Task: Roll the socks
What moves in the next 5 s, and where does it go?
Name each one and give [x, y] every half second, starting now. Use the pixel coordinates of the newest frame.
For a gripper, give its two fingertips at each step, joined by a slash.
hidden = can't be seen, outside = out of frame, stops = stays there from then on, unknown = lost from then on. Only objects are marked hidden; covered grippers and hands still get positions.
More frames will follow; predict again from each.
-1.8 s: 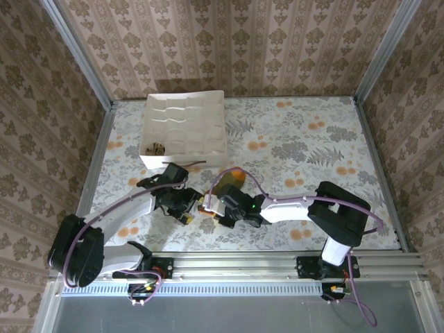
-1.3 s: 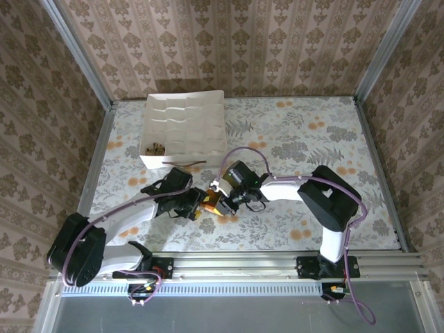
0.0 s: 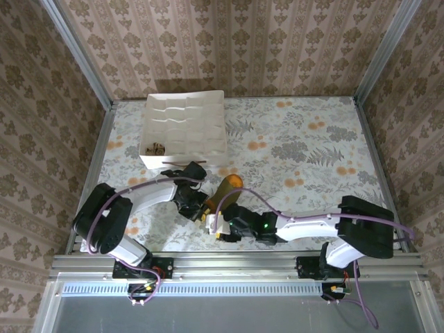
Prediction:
olive and orange socks: [223, 195] [223, 195] [224, 195] [227, 197] [229, 197] [223, 201] [217, 204] [217, 204] [219, 203] [223, 204] [224, 205]
robot's left gripper: [205, 217]/[205, 216] [204, 217]/[205, 216] [192, 210]/[201, 196] [202, 209]/[209, 199] [211, 209]/[219, 200] [208, 210]/[209, 210] [196, 219]/[197, 218] [197, 220]/[197, 219] [184, 214]/[195, 199] [194, 212]/[203, 203] [206, 215]/[216, 207]
robot's right gripper: [217, 230]/[219, 216] [215, 217]/[215, 216] [218, 214]/[218, 214] [225, 208]/[225, 208] [226, 208]/[226, 207] [222, 214]/[225, 208] [211, 239]/[213, 226] [204, 227]/[205, 221] [212, 223]/[212, 221] [219, 219]/[219, 218] [222, 217]/[222, 216]

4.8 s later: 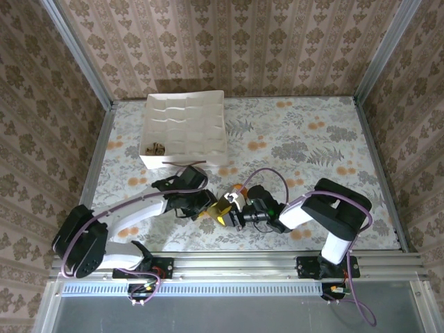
olive and orange socks: [225, 204] [222, 206] [219, 207] [218, 207] [217, 207] [217, 207] [216, 207] [215, 207] [216, 209] stops
robot's left gripper: [203, 212]/[213, 204] [214, 213]/[216, 211] [197, 222]/[199, 221] [198, 222]/[200, 220] [193, 223]/[201, 217] [184, 212]/[197, 200] [194, 215]/[206, 207] [195, 224]/[207, 210] [206, 218]/[207, 216] stops
robot's right gripper: [221, 217]/[222, 217] [223, 217]/[223, 216] [219, 229]/[223, 219] [207, 234]/[211, 223] [206, 223]/[207, 223] [212, 223]/[212, 222] [215, 220]/[216, 220] [216, 218]/[216, 218] [217, 216]/[217, 216] [217, 230]/[222, 219] [212, 222]/[214, 218]

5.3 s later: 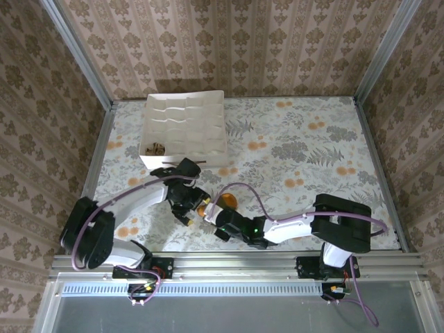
olive and orange socks: [219, 207] [223, 209] [226, 210] [227, 211] [212, 224] [208, 226] [208, 225] [207, 224] [209, 219] [214, 218] [220, 218]
robot's left gripper: [192, 220]/[205, 205] [202, 216]/[214, 205] [214, 214]/[225, 206] [220, 210]/[221, 210] [199, 222]/[201, 221] [199, 222]/[202, 221] [199, 222]/[202, 221] [197, 222]/[204, 218] [193, 213]/[205, 200] [200, 220]/[211, 212] [211, 218]/[217, 213]
robot's right gripper: [216, 219]/[216, 218] [225, 215]/[225, 215] [229, 213]/[230, 213] [229, 214]/[233, 210] [213, 230]/[220, 220] [206, 230]/[214, 221] [202, 228]/[213, 218] [207, 224]/[208, 223] [213, 222]/[213, 221] [218, 220]/[219, 219] [223, 218]/[224, 217]

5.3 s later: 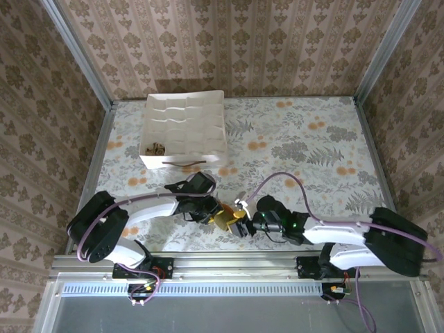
olive and orange socks: [223, 217] [221, 216] [220, 214] [218, 207] [218, 212] [217, 217] [216, 220] [212, 219] [212, 210] [216, 210] [220, 210]
robot's left gripper: [214, 218]/[219, 214] [214, 218]/[219, 213] [213, 216]/[218, 212] [204, 206]/[214, 192] [212, 207]/[220, 195] [221, 202]/[222, 201] [205, 218]/[207, 216] [205, 217]/[207, 215] [196, 214]/[207, 199] [206, 213]/[217, 196] [212, 216]/[219, 205]
robot's right gripper: [229, 223]/[235, 214] [219, 223]/[225, 209] [220, 219]/[223, 213] [224, 208]/[226, 206] [227, 205]/[228, 204] [230, 209]/[234, 205] [213, 232]/[220, 213] [211, 220]/[213, 215] [218, 211]/[219, 209] [222, 209]/[223, 208] [222, 211]/[223, 210]

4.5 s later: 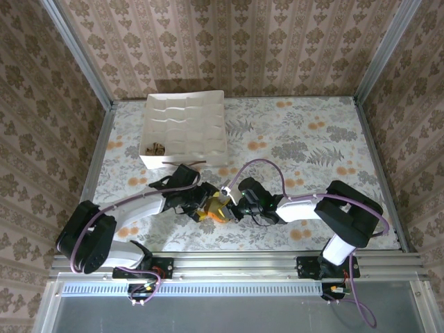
olive and orange socks: [216, 210] [220, 210] [215, 190] [183, 143] [173, 142] [174, 147] hidden [173, 152] stops
robot's left gripper: [206, 213]/[217, 196] [212, 216]/[219, 205] [213, 192]/[214, 189] [162, 127]/[165, 124] [166, 137]/[169, 135] [167, 141]/[170, 139] [172, 149]/[175, 148] [153, 137]/[173, 128] [124, 168]/[147, 152] [112, 194]/[138, 184] [116, 172]/[139, 163]
robot's right gripper: [222, 209]/[223, 208] [222, 211]/[223, 210] [225, 198]/[235, 189] [241, 149]/[255, 139] [242, 153]/[255, 144] [240, 154]/[253, 145] [241, 155]/[254, 146] [234, 159]/[254, 145] [268, 150]/[297, 144] [295, 174]/[321, 170] [293, 156]/[317, 153]

